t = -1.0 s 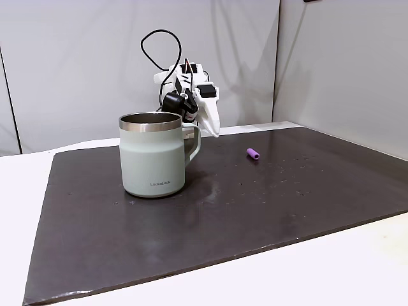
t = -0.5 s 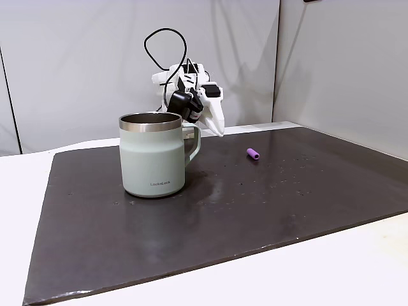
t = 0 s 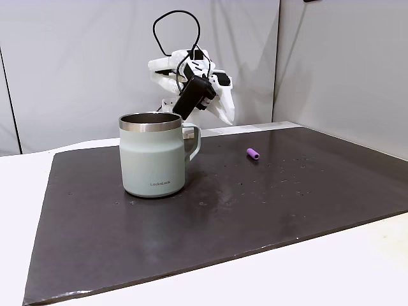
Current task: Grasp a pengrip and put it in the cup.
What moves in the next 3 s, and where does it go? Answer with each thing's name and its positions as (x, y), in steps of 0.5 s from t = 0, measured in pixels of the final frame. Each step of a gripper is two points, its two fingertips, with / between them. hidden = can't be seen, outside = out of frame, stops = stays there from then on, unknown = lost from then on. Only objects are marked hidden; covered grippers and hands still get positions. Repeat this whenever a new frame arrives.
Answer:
purple pen grip: (253, 154) (253, 154) (251, 153) (250, 153) (248, 153) (231, 114) (193, 84)
white robot gripper: (230, 125)/(233, 123) (245, 124)/(248, 121) (244, 135)/(249, 132) (244, 145)/(250, 143) (244, 156)/(251, 154) (228, 117)/(235, 114) (189, 87)/(198, 84)

